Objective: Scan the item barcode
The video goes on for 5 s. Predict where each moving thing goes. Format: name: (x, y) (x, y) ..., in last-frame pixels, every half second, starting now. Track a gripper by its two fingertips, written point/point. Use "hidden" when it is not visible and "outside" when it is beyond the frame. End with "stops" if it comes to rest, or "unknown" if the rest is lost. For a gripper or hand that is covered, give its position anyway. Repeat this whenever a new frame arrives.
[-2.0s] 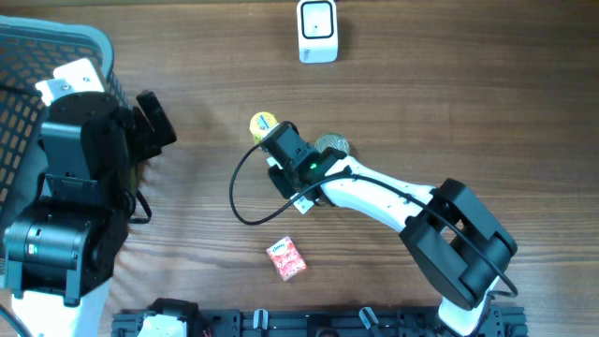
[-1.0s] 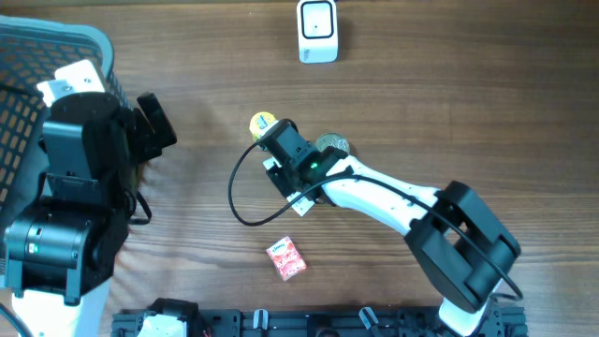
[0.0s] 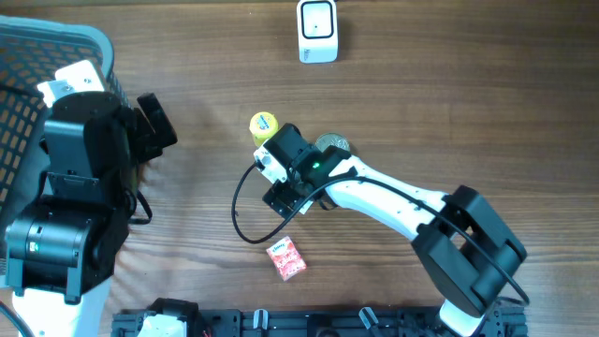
flat packet with white label: (287, 183) (287, 183) hidden (290, 180) hidden hidden (287, 40) (283, 23) (281, 14) (286, 21) (288, 11)
small yellow bottle: (264, 130) (264, 130) (264, 130) (264, 130) (264, 130) hidden (269, 123) stops
robot's left gripper: (81, 124)/(147, 101) (87, 121)/(151, 98) (88, 121)/(152, 98) (75, 126)/(141, 101) (72, 128)/(138, 102) (71, 130)/(137, 104) (72, 135)/(138, 108) (72, 138)/(138, 111) (73, 141)/(138, 114) stops
robot's right gripper: (274, 202)/(299, 168) (274, 189)/(292, 162) (277, 171)/(278, 168) (274, 173)/(276, 170) (270, 151)/(272, 148) (277, 117)/(280, 114) (294, 32)/(296, 29) (284, 31)/(284, 29) (271, 25)/(271, 22) (280, 32)/(280, 29) (284, 29)/(284, 26)

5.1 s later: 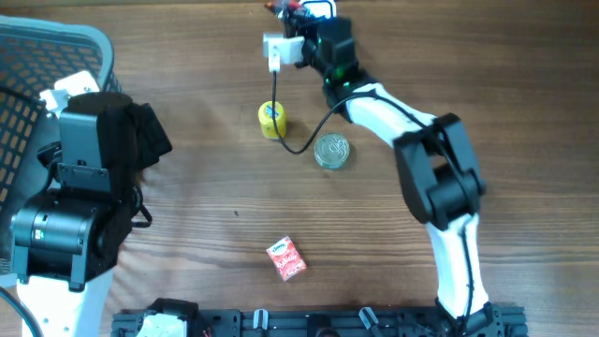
flat packet with white label: (288, 9) hidden (567, 150) (580, 170) stops
tin can with green label: (331, 151) (331, 151) (331, 151) (331, 151) (331, 151) (331, 151) (331, 151) (329, 149) (310, 161) (296, 165) (311, 130)
robot's left gripper: (74, 143)/(138, 116) (79, 138)/(143, 112) (113, 129)/(174, 108) (124, 124)/(183, 105) (99, 135)/(156, 109) (108, 143)/(164, 118) stops
robot's right gripper: (287, 16)/(287, 13) (435, 21)/(439, 19) (578, 119)/(582, 121) (557, 102)/outside (387, 97)/(422, 121) (330, 127)/(349, 165) (324, 130)/(341, 167) (318, 136)/(339, 159) (301, 147)/(322, 171) (283, 151)/(302, 178) (297, 137)/(317, 158)

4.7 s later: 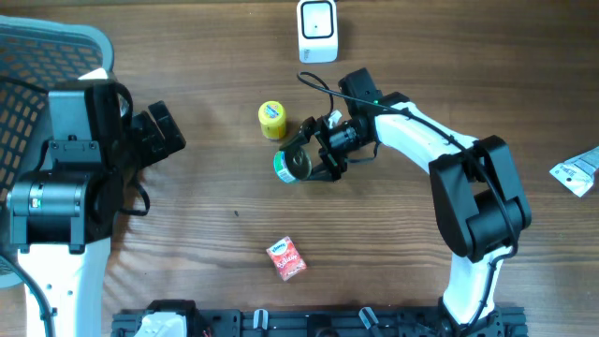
tin can with green label: (292, 165) (323, 107) (348, 51) (347, 9) hidden (312, 11) (313, 12) (314, 12) hidden (477, 95) (561, 136)
robot's left gripper: (111, 144)/(167, 120) (112, 147)/(168, 123) (112, 148)/(168, 123) (111, 146)/(167, 122) (113, 144)/(169, 120) (114, 144)/(169, 120) (114, 145)/(169, 121) (114, 148)/(170, 124) (114, 149)/(170, 125) (133, 144)/(190, 125) (194, 118)/(247, 109)
robot's right gripper: (282, 150)/(301, 176) (330, 107)/(350, 123) (336, 45)/(362, 51) (333, 11)/(365, 11) outside (300, 15)/(331, 8) (302, 18)/(333, 9) (309, 21)/(341, 13) (349, 46)/(384, 40) (473, 75)/(506, 88) (555, 132)/(588, 163)

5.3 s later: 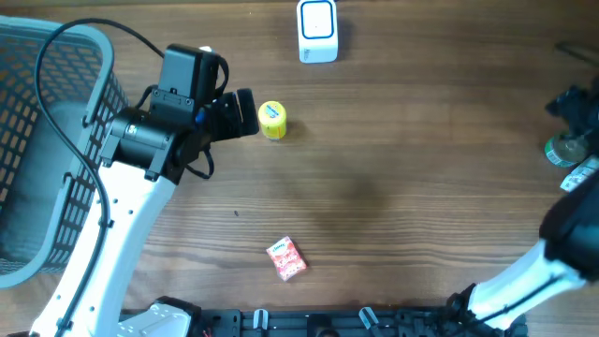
small yellow bottle: (272, 120) (272, 120) (272, 120) (275, 120) (286, 121) (324, 118) (332, 128) (326, 76) (320, 24) (310, 3) (301, 3)
robot's left gripper: (195, 115)/(248, 107) (96, 138)/(162, 116) (72, 186)/(141, 162) (72, 188)/(141, 164) (72, 192)/(141, 168) (79, 186)/(147, 164) (92, 186)/(159, 166) (100, 175)/(164, 153) (100, 169)/(164, 146) (98, 168)/(162, 145) (106, 162)/(169, 140)
robot's right gripper: (563, 107)/outside (305, 95)/(351, 89) (235, 98)/(278, 86) (261, 120)/(285, 113) (268, 129)/(290, 122) (321, 99)/(346, 102) (317, 119)/(339, 131) (314, 5)/(339, 5) outside outside (289, 3)/outside

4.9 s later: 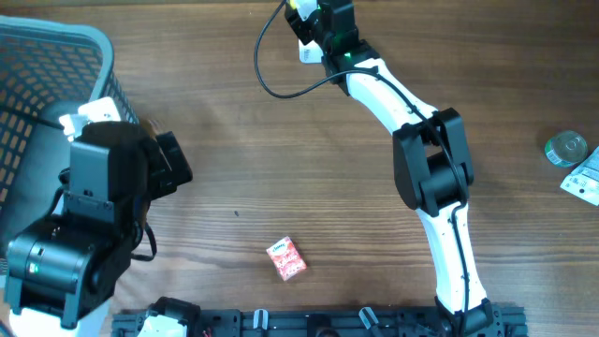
flat packet with white label: (587, 176) (587, 176) (587, 176) (587, 176) (587, 176) hidden hidden hidden hidden (597, 184) (597, 184)
tin can with green label: (565, 149) (565, 149) (565, 149) (565, 149) (565, 149) (569, 166) (570, 172) stops
small yellow bottle: (300, 4) (303, 3) hidden hidden (563, 92) (585, 134) stops
robot's left gripper: (104, 163)/(167, 141) (106, 160)/(169, 138) (104, 160)/(167, 138) (101, 160)/(164, 137) (162, 137)/(218, 122) (248, 137)/(298, 139) (241, 132)/(292, 134) (155, 167)/(220, 175) (59, 228)/(130, 204) (48, 239)/(118, 210) (48, 240)/(118, 210)
robot's right gripper: (288, 3)/outside (301, 11)/outside (298, 3)/outside outside (560, 76)/(588, 87) (581, 119)/outside (589, 81)/outside (395, 72)/(444, 75) (306, 179)/(345, 160) (257, 272)/(291, 238) (265, 268)/(297, 237)

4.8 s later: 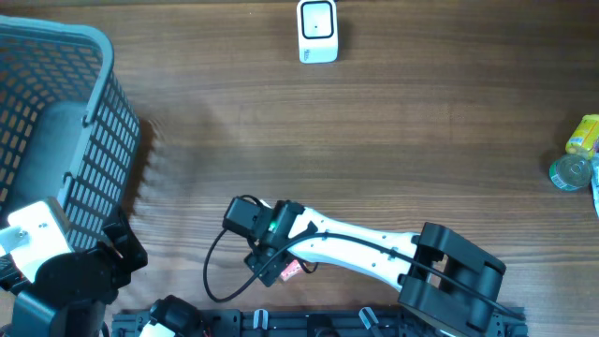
red tissue pack: (286, 258) (286, 258) (299, 221) (312, 189) (314, 185) (314, 185) (315, 185) (320, 183) (301, 190) (293, 180) (289, 165)
robot's left gripper: (48, 240)/(118, 210) (48, 240)/(118, 211) (48, 240)/(118, 211) (50, 242)/(118, 210) (53, 242)/(119, 210) (53, 243)/(119, 210) (52, 245)/(119, 213) (52, 247)/(119, 214) (52, 247)/(119, 215) (59, 249)/(125, 218) (60, 249)/(126, 219)
robot's right gripper: (265, 269)/(298, 236) (274, 267)/(298, 243) (281, 227)/(298, 215) (302, 155)/(339, 175) (300, 195)/(329, 166) (295, 204)/(309, 166) (300, 200)/(313, 164) (310, 190)/(320, 170) (289, 190)/(310, 185) (278, 161)/(292, 174) (276, 153)/(289, 168)

